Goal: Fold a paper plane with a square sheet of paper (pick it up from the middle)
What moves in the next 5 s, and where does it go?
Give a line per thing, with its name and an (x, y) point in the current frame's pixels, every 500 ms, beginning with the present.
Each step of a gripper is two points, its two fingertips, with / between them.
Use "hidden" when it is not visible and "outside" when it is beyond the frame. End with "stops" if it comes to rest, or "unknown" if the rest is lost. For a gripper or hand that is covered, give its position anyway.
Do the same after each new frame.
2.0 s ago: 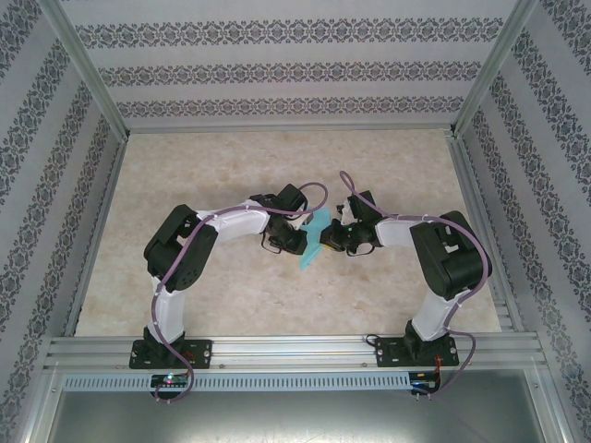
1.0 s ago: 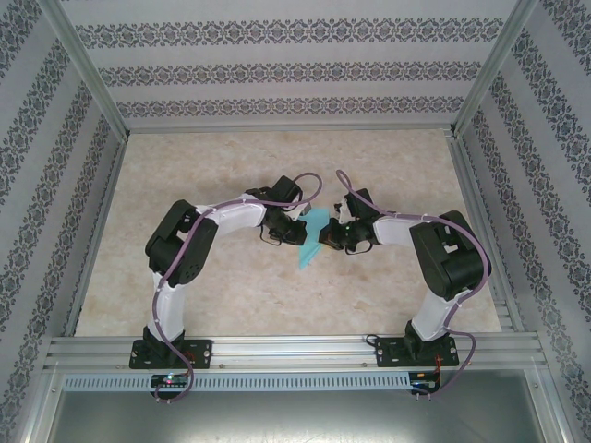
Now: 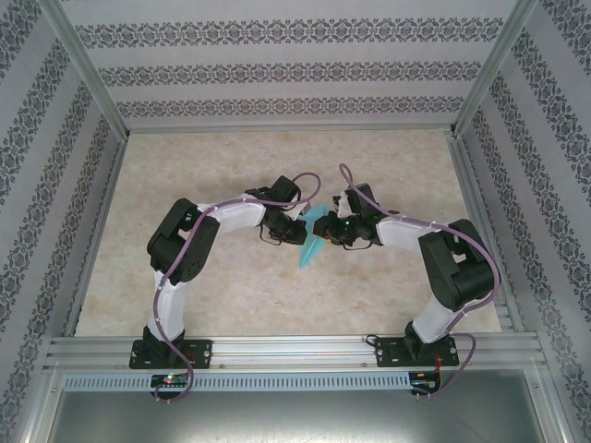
robot's right gripper: (313, 232)/(317, 235) (312, 235)/(313, 236) (310, 236)/(310, 236) (307, 235)/(307, 235) stops

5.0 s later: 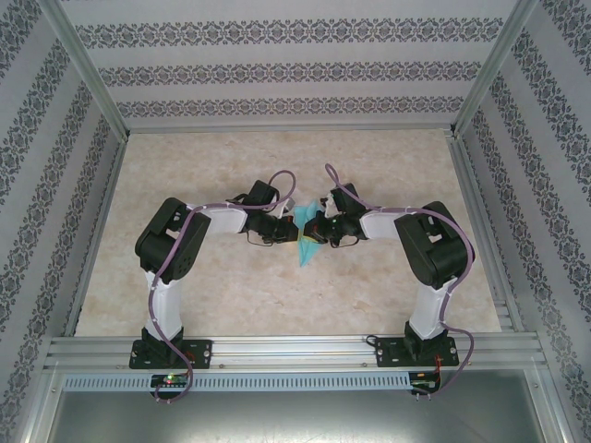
robot's left gripper: (298, 239)/(298, 239) (297, 239)/(298, 239) (296, 238)/(297, 238) (292, 231)/(295, 230) (287, 242)/(293, 241) (287, 237)/(295, 235) (293, 220)/(301, 218) (293, 225)/(299, 224) (292, 228)/(298, 227) (296, 229)/(298, 228) (298, 228)/(299, 228)

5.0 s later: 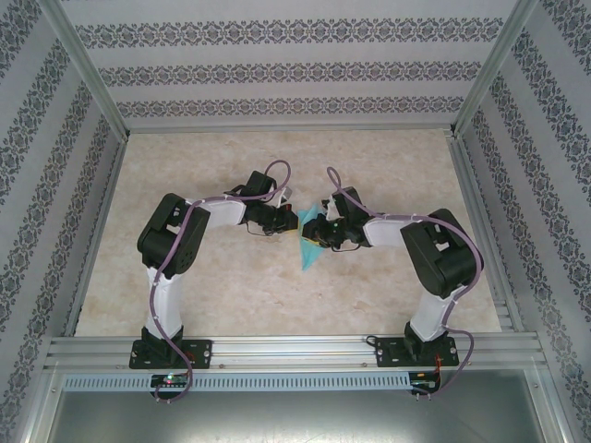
robot's left gripper: (298, 228)/(299, 228) (300, 227)/(300, 226) (300, 225)/(301, 225) (300, 228)/(301, 228) (301, 227)/(302, 227) (302, 228)/(303, 228) (302, 229)/(303, 228) (301, 229)/(305, 229) (299, 225)/(307, 226) (301, 247)/(309, 248) (302, 249)/(308, 250)
robot's right gripper: (302, 236)/(305, 238) (314, 229)/(319, 231) (316, 219)/(321, 220) (317, 220)/(319, 221) (311, 216)/(313, 217) (314, 219)/(315, 220) stops

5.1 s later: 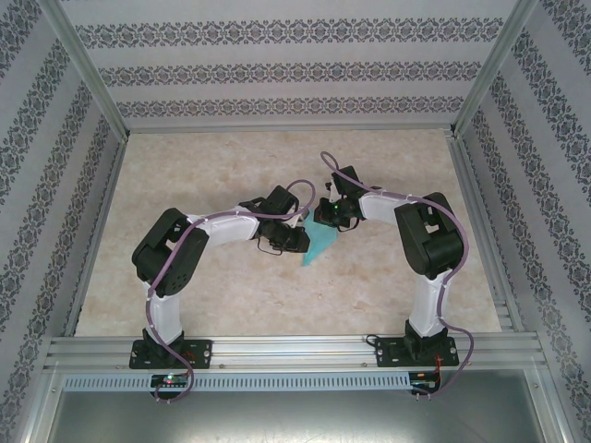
robot's left gripper: (303, 249)/(307, 250) (303, 252)/(306, 252) (303, 253)/(305, 253) (304, 253)/(307, 253) (307, 254)/(310, 255) (307, 254)/(310, 255) (307, 255)/(310, 255) (307, 255)/(310, 256) (307, 254)/(311, 256) (306, 246)/(313, 249) (318, 253)/(320, 254)
robot's right gripper: (317, 220)/(318, 220) (317, 220)/(318, 220) (317, 220)/(318, 220) (317, 220)/(318, 220) (317, 220)/(318, 220) (317, 220)/(319, 221) (318, 224)/(319, 225) (315, 233)/(315, 233) stops

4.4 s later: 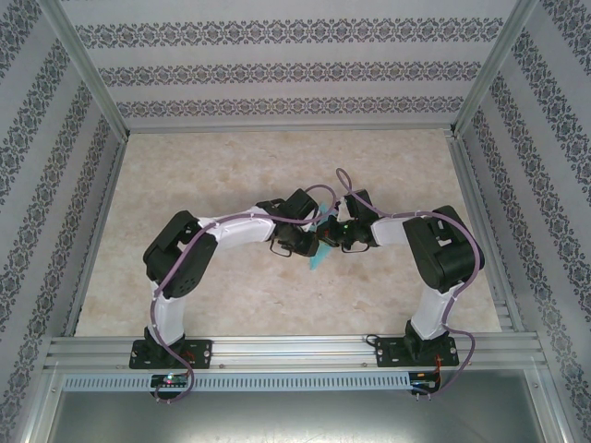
robot's left gripper: (306, 249)/(313, 252) (318, 251)/(320, 251) (318, 256)/(319, 256) (316, 261)/(317, 261) (315, 263)/(316, 263) (312, 266)/(313, 267) (310, 273)/(311, 273) (312, 264)/(312, 264) stops

